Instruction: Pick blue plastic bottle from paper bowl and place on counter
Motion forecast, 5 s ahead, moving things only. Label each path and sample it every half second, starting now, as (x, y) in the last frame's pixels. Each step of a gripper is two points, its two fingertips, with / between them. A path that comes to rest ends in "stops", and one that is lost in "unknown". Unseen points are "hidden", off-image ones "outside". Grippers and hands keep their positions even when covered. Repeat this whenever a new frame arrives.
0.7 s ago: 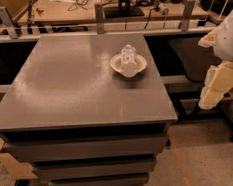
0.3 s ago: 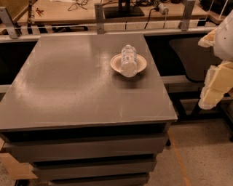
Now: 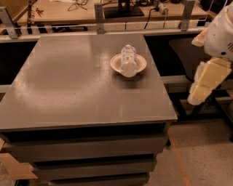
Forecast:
clear plastic bottle with blue label: (129, 61) (129, 61) (129, 61) (129, 61) (129, 61) (129, 61) (129, 61) (129, 61) (128, 61) (125, 59) (122, 55)
robot gripper with yellow fingers: (193, 101)/(194, 43) (152, 83)/(166, 37) (138, 77)/(156, 36) (134, 76)/(153, 37) (123, 73)/(145, 39) (113, 73)/(137, 44) (109, 74)/(135, 48) (108, 74)/(135, 52) (112, 73)/(139, 57) (118, 70)/(132, 59) (118, 66)/(127, 54)

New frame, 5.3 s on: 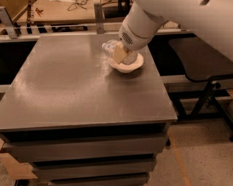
clear plastic bottle with blue label: (120, 52) (115, 48) (112, 48) (95, 62) (78, 75) (65, 91) (60, 95) (60, 97) (59, 102) (62, 104) (61, 104)
robot gripper with yellow fingers: (117, 62)/(125, 50) (114, 60)/(121, 47) (112, 61)/(119, 46) (98, 74)/(104, 59) (84, 86)/(90, 72) (74, 101)/(78, 86) (72, 105)/(75, 90) (71, 107)/(75, 90) (68, 112)/(75, 89) (71, 117)/(81, 80) (77, 116)/(87, 74)

